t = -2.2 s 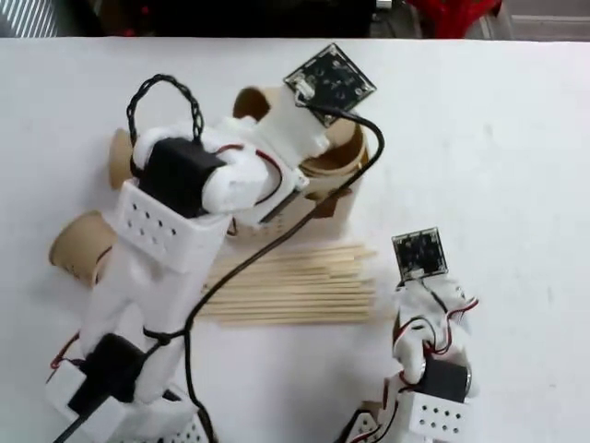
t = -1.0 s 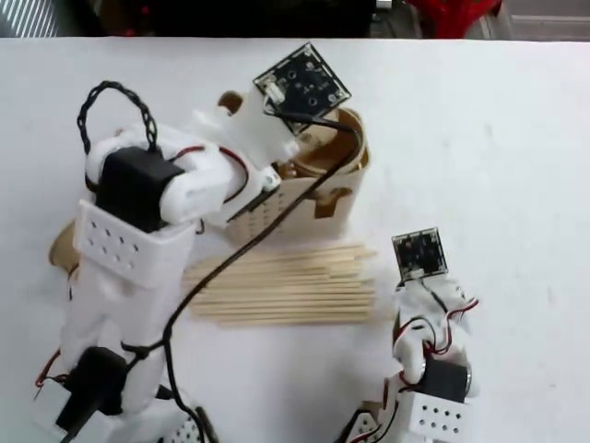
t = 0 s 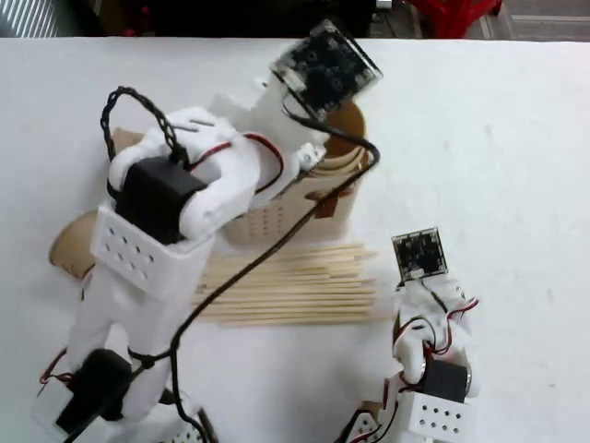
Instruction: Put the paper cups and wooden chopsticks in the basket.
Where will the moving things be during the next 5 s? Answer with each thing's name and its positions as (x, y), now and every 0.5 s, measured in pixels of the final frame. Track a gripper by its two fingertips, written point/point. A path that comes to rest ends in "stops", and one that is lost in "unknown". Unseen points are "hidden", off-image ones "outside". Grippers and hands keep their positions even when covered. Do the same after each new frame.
brown paper cup: (100, 256) (100, 256) (100, 256) (100, 256) (102, 254) (105, 247) (93, 224) (112, 158) (153, 98) (253, 104) (314, 108)
left gripper: (273, 100)/(291, 132) (241, 92)/(261, 122) (122, 117)/(146, 137) (38, 215)/(69, 217) (63, 251)/(92, 242) (79, 242)/(98, 233) (65, 205)/(76, 198) (75, 148)/(81, 149) (108, 97)/(112, 107) (215, 95)/(218, 106) (290, 101)/(290, 112)

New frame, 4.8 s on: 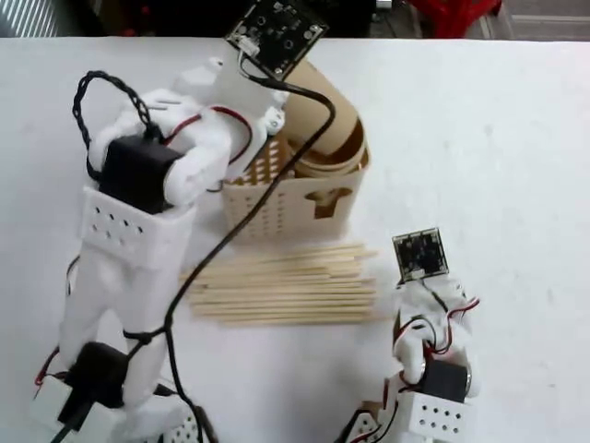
brown paper cup: (313, 108) (316, 110) (319, 121) (321, 132) (324, 140) stops
brown paper cup: hidden (148, 162) (148, 162) (148, 162) (148, 162) (148, 162) (148, 162) (149, 163) (151, 163) (156, 147) (152, 119)
left gripper: (279, 94)/(281, 105) (301, 110)/(300, 122) (300, 120)/(301, 134) (299, 130)/(302, 147) (251, 131)/(261, 147) (70, 116)/(100, 120) (98, 178)/(128, 173) (119, 170)/(144, 159) (132, 168)/(146, 164) (131, 156)/(140, 152) (118, 126)/(127, 125)

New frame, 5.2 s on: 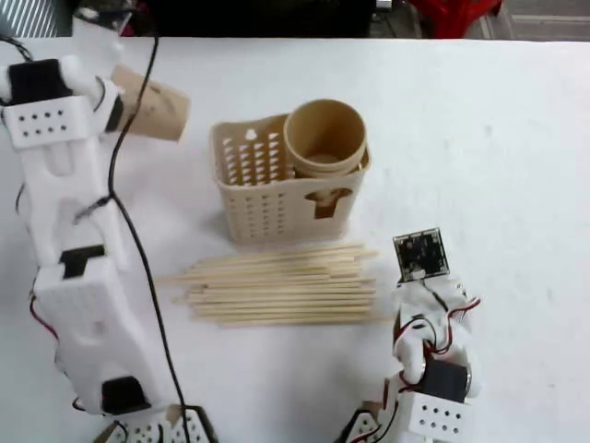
brown paper cup: (148, 105) (162, 144) (163, 153) (165, 171) (170, 213) (177, 237) (177, 237) (180, 236) (183, 221) (171, 203) (235, 152)
left gripper: (111, 110)/(120, 110) (84, 93)/(95, 95) (99, 108)/(116, 110) (139, 144)/(162, 143) (118, 174)/(141, 175) (13, 159)/(39, 166) (43, 227)/(60, 251) (134, 234)/(151, 249) (156, 230)/(167, 239) (151, 221)/(159, 225) (187, 163)/(197, 167)

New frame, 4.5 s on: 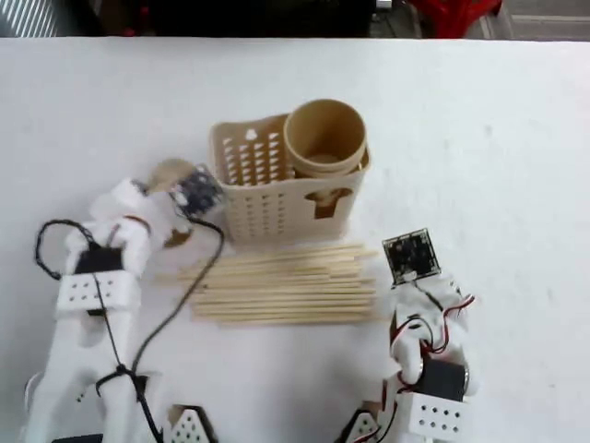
brown paper cup: (171, 203) (235, 152) (272, 133) (291, 134) (310, 135) (321, 131) (327, 134) stops
left gripper: (151, 221)/(159, 225) (187, 163)/(197, 167) (218, 139)/(228, 143) (246, 138)/(256, 142) (274, 136)/(283, 140) (290, 120)/(302, 125) (297, 100)/(322, 107) (291, 124)/(315, 131) (251, 113)/(277, 120) (162, 120)/(192, 124) (127, 171)/(152, 170)
right gripper: (413, 313)/(424, 310) (413, 313)/(424, 310) (413, 313)/(424, 310) (413, 313)/(424, 310) (413, 313)/(424, 310) (413, 313)/(424, 310) (413, 313)/(424, 310) (413, 313)/(424, 310) (413, 313)/(424, 310) (413, 313)/(424, 309) (377, 305)/(389, 296)

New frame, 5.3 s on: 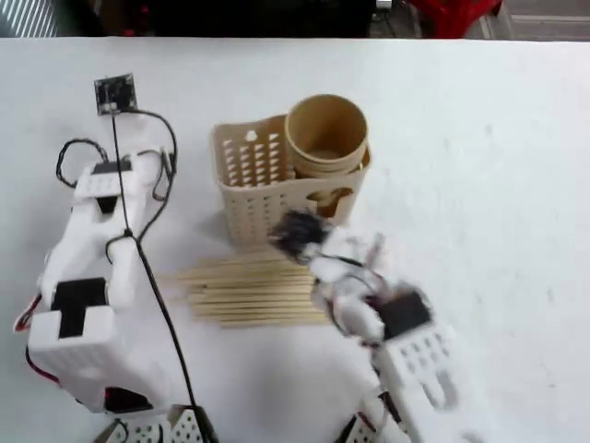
wooden chopstick: (264, 274) (264, 274) (264, 274) (264, 274) (266, 275) (269, 273) (274, 269) (275, 271) (276, 275) (280, 275) (283, 275)
right gripper: (325, 293)/(337, 279) (293, 299)/(300, 276) (284, 290)/(289, 269) (295, 276)/(300, 262) (291, 282)/(296, 266) (288, 283)/(293, 267) (292, 278)/(296, 264) (295, 282)/(299, 266) (293, 287)/(296, 271) stops

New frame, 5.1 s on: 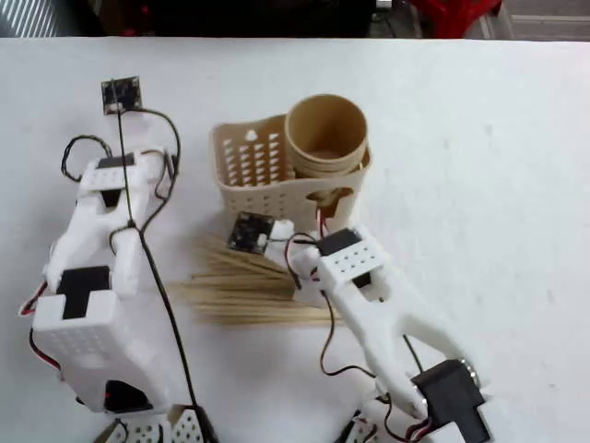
wooden chopstick: (284, 275) (280, 275) (277, 276) (278, 272) (288, 261) (297, 231) (326, 234) (322, 233) (321, 254) (325, 272) (325, 277)
left gripper: (134, 186)/(158, 184) (134, 186)/(158, 184) (134, 186)/(158, 184) (134, 186)/(158, 184) (134, 186)/(158, 184) (134, 186)/(158, 184) (109, 185)/(133, 179) (103, 185)/(127, 178) (106, 183)/(130, 177) stops
right gripper: (298, 286)/(301, 273) (287, 285)/(289, 273) (276, 283)/(278, 272) (274, 278)/(276, 268) (284, 265)/(288, 258) (307, 240)/(310, 234) (329, 239)/(333, 232) (320, 237)/(326, 230) (312, 254)/(318, 247) (307, 269)/(312, 261) (300, 274)/(304, 266)

